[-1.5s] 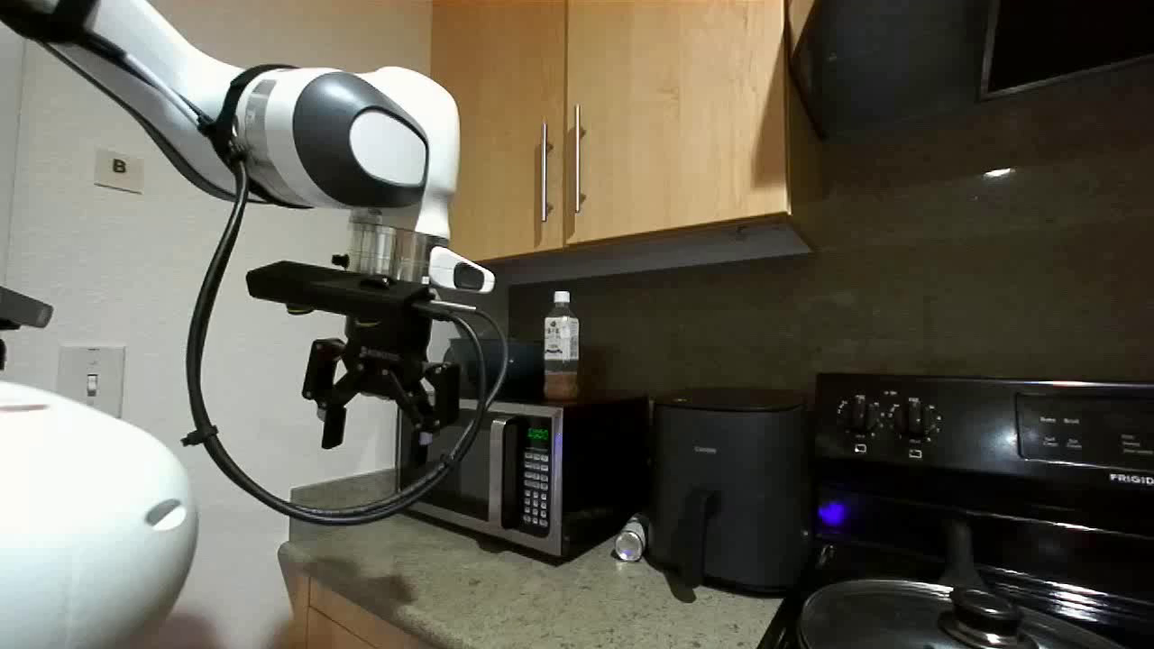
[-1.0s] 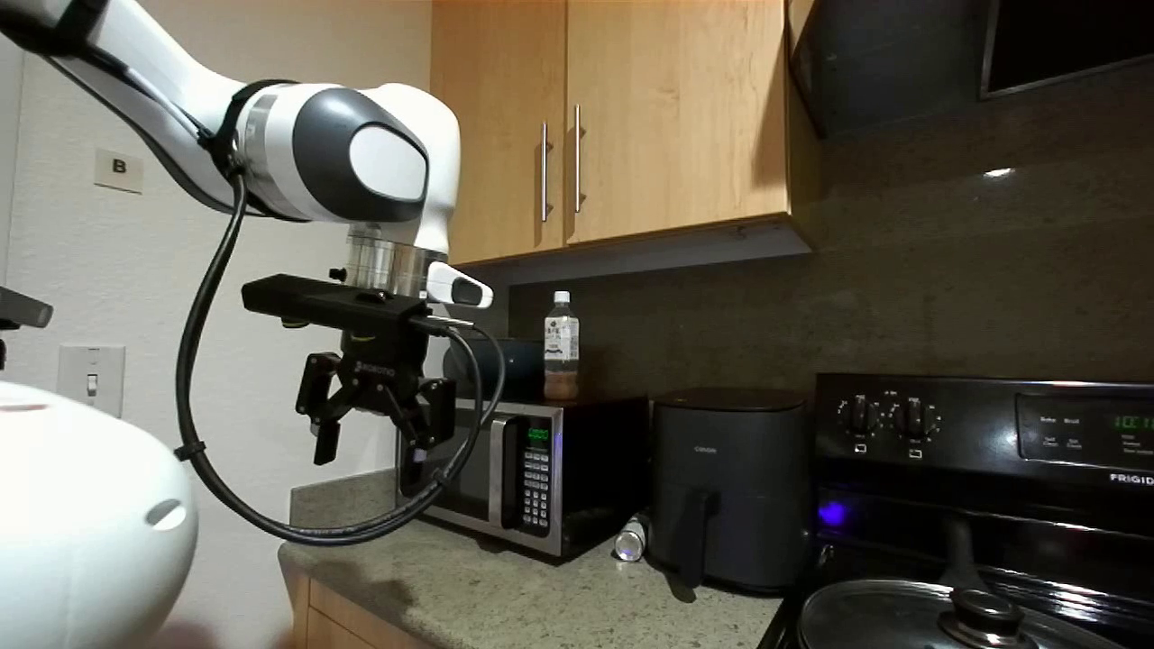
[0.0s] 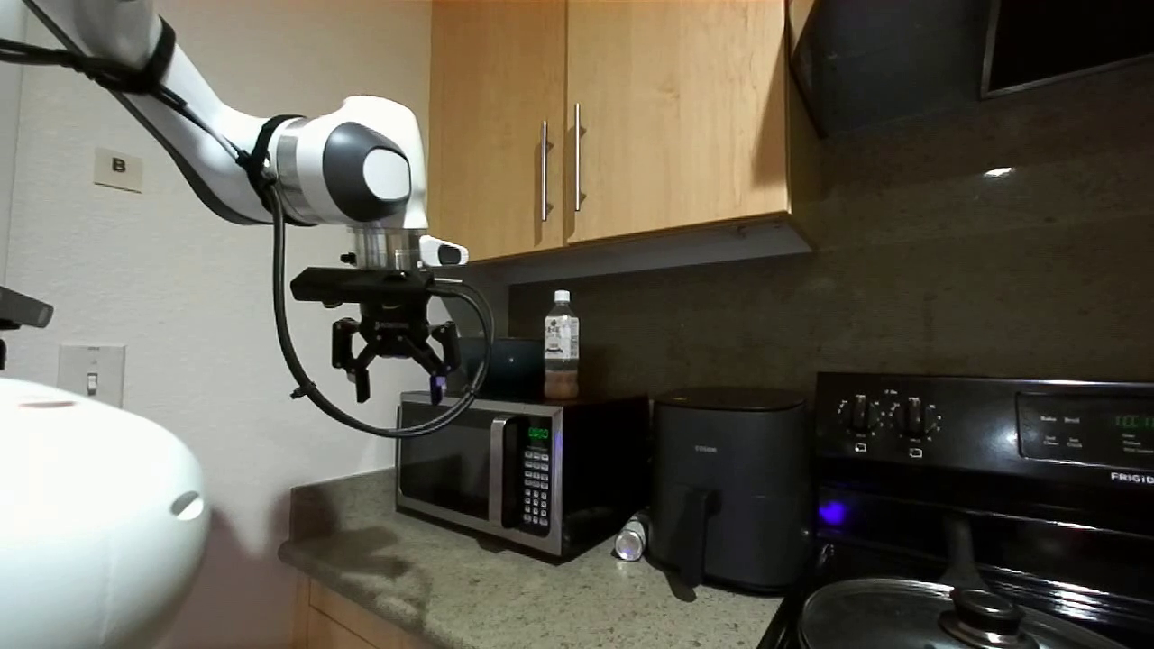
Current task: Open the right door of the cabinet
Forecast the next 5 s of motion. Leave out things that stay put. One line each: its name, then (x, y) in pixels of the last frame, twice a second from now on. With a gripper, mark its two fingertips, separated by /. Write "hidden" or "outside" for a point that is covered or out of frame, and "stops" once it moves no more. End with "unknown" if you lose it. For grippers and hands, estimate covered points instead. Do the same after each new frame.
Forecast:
gripper: (434, 404)/(368, 401) (457, 354)/(398, 354) (470, 241)/(420, 246) (475, 233)/(426, 239) (553, 173)/(505, 183) (544, 173)/(497, 183) (559, 158)/(517, 169) (553, 158)/(511, 169) (554, 158)/(512, 169) (559, 154)/(517, 166) (582, 134)/(541, 149)

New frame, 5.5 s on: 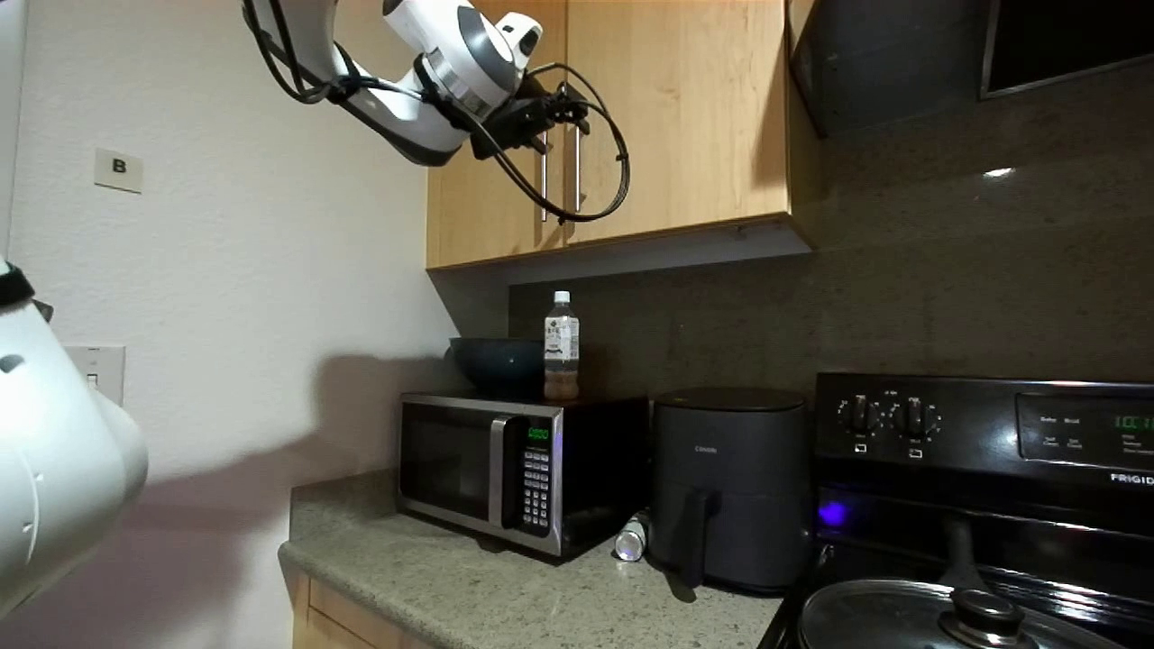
gripper: (586, 131)/(546, 149) (597, 128)/(557, 147) (588, 133)/(548, 151) (596, 134)/(556, 152) (595, 134)/(566, 146) (598, 129)/(559, 147) (597, 137)/(557, 154) (600, 148)/(571, 159) (583, 157)/(574, 161) (584, 164)/(567, 171) (584, 171)/(563, 178)

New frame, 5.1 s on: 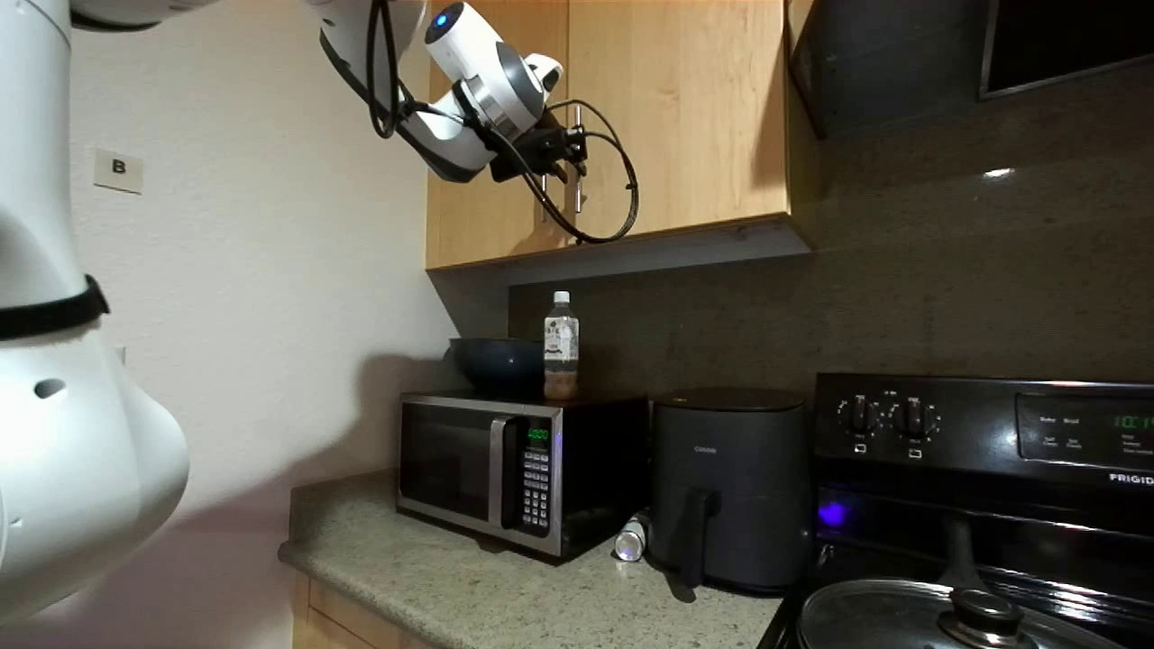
light wooden cabinet door with metal handle: (676, 112) (674, 111) (672, 110) (671, 110) (669, 108) (665, 107) (661, 106) (658, 104) (655, 101) (655, 101) (665, 95)
gripper: (584, 171)/(566, 177) (584, 170)/(577, 173) (574, 161)/(568, 163) (572, 162)/(566, 163) (570, 158)/(564, 159) (560, 142)/(553, 143) (557, 140)/(550, 142) (555, 128)/(549, 129) (556, 103)/(549, 105) (556, 100)/(549, 102) (577, 61)/(570, 64)

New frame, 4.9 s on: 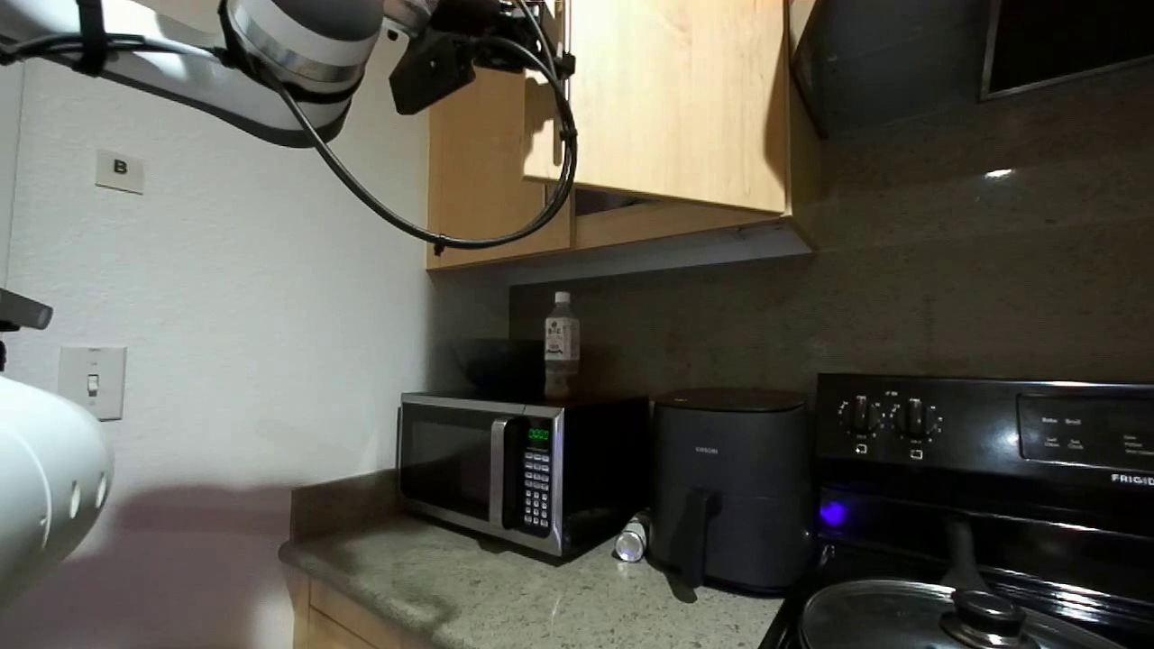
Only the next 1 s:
light wooden cabinet door with metal handle: (662, 96) (685, 92) (681, 92)
gripper: (571, 69)/(564, 72) (616, 10)/(603, 19) outside

